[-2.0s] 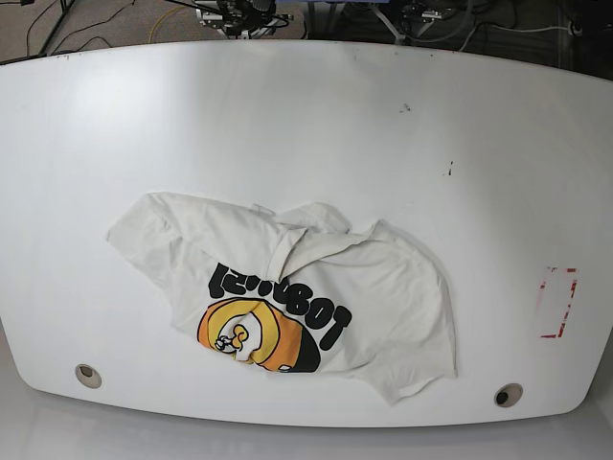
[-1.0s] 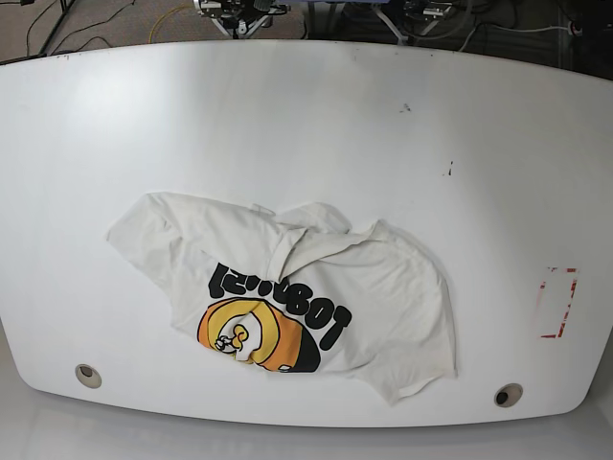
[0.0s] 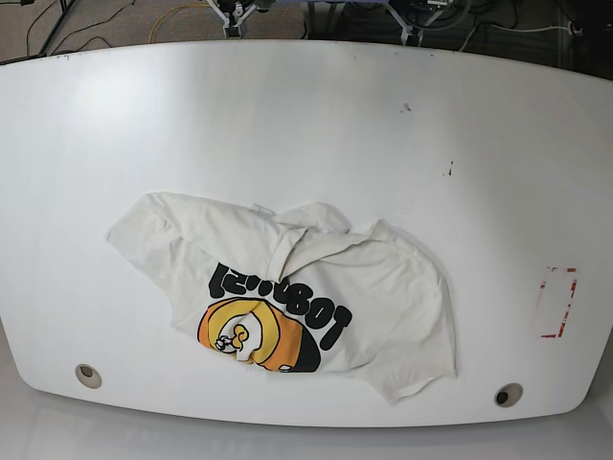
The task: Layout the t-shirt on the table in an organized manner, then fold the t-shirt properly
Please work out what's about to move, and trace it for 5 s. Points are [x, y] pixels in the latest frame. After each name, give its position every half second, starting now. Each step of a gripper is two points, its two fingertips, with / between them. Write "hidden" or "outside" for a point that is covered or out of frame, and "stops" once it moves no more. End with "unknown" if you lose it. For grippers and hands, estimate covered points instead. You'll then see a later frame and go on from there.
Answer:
robot's left gripper: [405, 16]/[397, 15] [416, 3]/[407, 1] outside outside outside outside [465, 11]/[454, 8] [481, 44]/[469, 42] [499, 63]/[486, 61] [509, 96]/[496, 94] [514, 137]/[501, 136]
robot's right gripper: [265, 9]/[252, 9] [262, 6]/[249, 6] outside outside outside outside [233, 5]/[217, 6] [219, 31]/[202, 33] [206, 43]/[189, 45] [199, 80]/[181, 83] [197, 119]/[179, 121]

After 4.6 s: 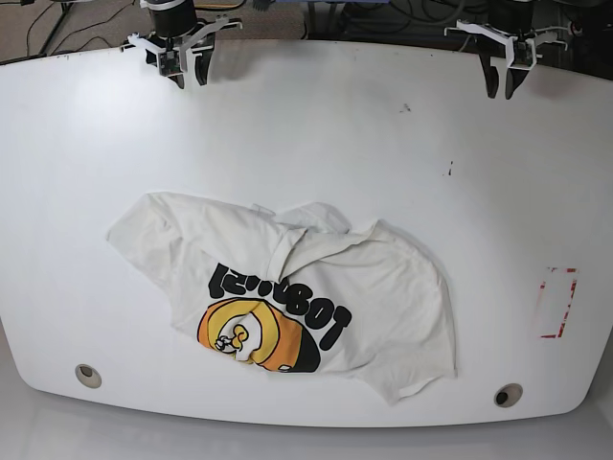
robot's left gripper: [510, 104]/[497, 103] [516, 148]/[502, 147] [522, 192]/[508, 192] [511, 205]/[491, 204] [525, 205]/[487, 203] stops
robot's right gripper: [198, 87]/[180, 89] [196, 129]/[178, 131] [214, 180]/[195, 182] [267, 237]/[229, 249] [288, 260]/[255, 272] [290, 262]/[259, 273] [280, 262]/[269, 265] [274, 268]/[273, 268] [272, 264]/[270, 265] [283, 239]/[262, 247] [288, 260]/[256, 272]

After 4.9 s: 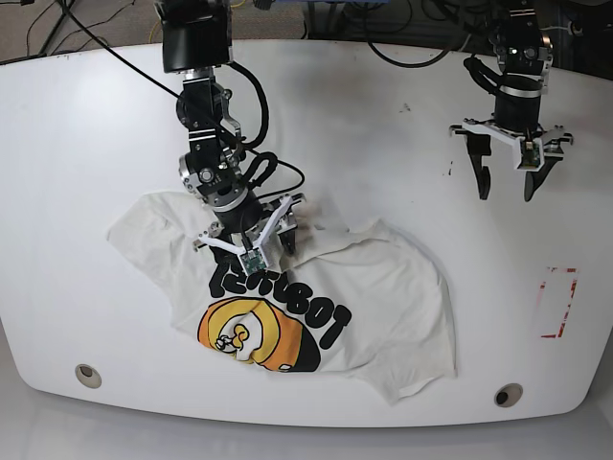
robot's left gripper: [527, 200]/[489, 199] [527, 201]/[489, 199] [527, 200]/[489, 199] [517, 196]/[478, 194] [457, 181]/[420, 173] [394, 190]/[360, 177] [371, 220]/[338, 211] [362, 243]/[331, 235] [347, 252]/[317, 245] [325, 244]/[314, 241] [310, 228]/[307, 226]
robot's right gripper: [288, 256]/[256, 268] [288, 262]/[257, 273] [276, 261]/[267, 265] [269, 254]/[266, 255] [262, 320]/[259, 321] [252, 388]/[248, 390] stops

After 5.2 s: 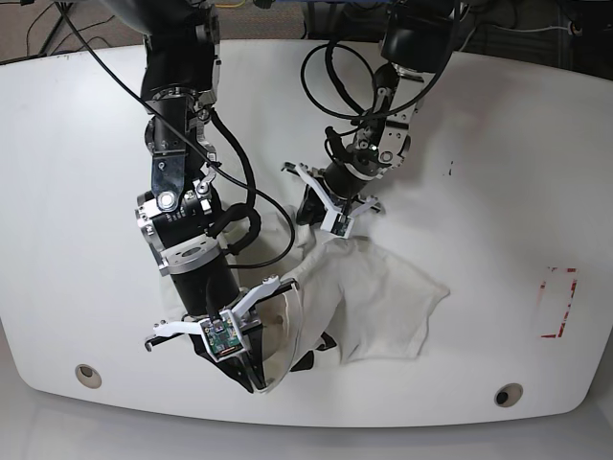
white printed t-shirt: [293, 293] [293, 291] [293, 291] [293, 291] [293, 291] [294, 292] [300, 293] [319, 286] [349, 276] [379, 324] [394, 383]
robot's left gripper: [308, 222]/[307, 221] [324, 206]/[323, 206] [368, 210]/[367, 210] [339, 223]/[302, 205] [322, 236]/[287, 221] [319, 255]/[285, 241] [304, 240]/[301, 238] [374, 224]/[371, 223] [464, 247]/[461, 246] [558, 309]/[554, 308] outside
robot's right gripper: [254, 387]/[250, 389] [256, 390]/[252, 392] [255, 397]/[251, 399] [255, 397]/[251, 399] [255, 397]/[251, 398] [255, 398]/[251, 399] [256, 397]/[252, 398] [254, 406]/[250, 408] [255, 444]/[251, 445] outside outside

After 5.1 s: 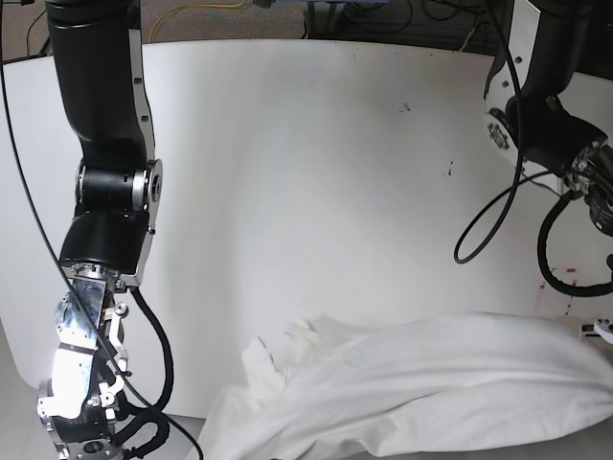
white printed t-shirt: [397, 395] [387, 396] [378, 320] [372, 233] [375, 203] [377, 198] [379, 197] [382, 199] [384, 195] stops
robot's left gripper: outside outside outside [592, 173]/[589, 172] [579, 127]/[576, 126] [595, 131]/[560, 119] outside/[587, 126] outside/[611, 175] outside outside outside
robot's right gripper: outside outside [106, 386]/[102, 386] [131, 252]/[128, 252] [155, 193]/[152, 193] [181, 167]/[148, 165] [178, 198]/[143, 196] [209, 280]/[175, 282] [234, 293]/[204, 295] [242, 285]/[213, 285] [248, 286]/[223, 286]

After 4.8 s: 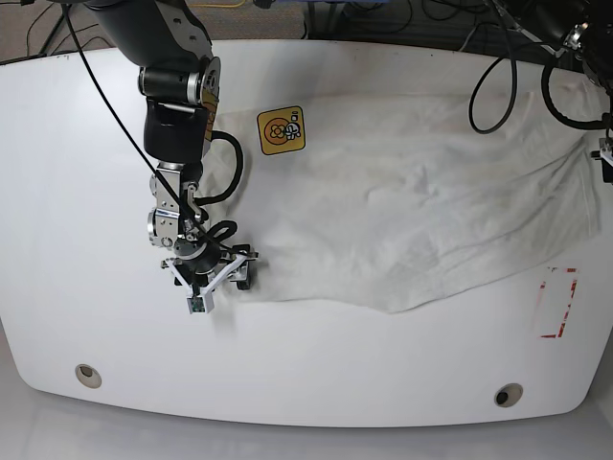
white printed t-shirt: [384, 195] [385, 195] [385, 195] [385, 194] [386, 194] [387, 194] [387, 194] [387, 194] [387, 194] [382, 195] [362, 199]
robot's left gripper: outside outside outside/[599, 226] [595, 233]/[570, 242] [595, 232]/[570, 242] outside/[600, 235] [607, 215]/[581, 225] [601, 219]/[575, 229] [569, 239]/[559, 242] [560, 238]/[559, 238] [533, 269]/[531, 268]
robot's right gripper: [245, 286]/[216, 286] [241, 285]/[238, 285] [243, 285]/[240, 285] [244, 285]/[241, 285] [243, 286]/[240, 286] [246, 286]/[243, 286] [246, 286]/[243, 286] [246, 286]/[243, 286] [245, 286]/[242, 286] [234, 291]/[231, 291] [179, 293]/[176, 293]

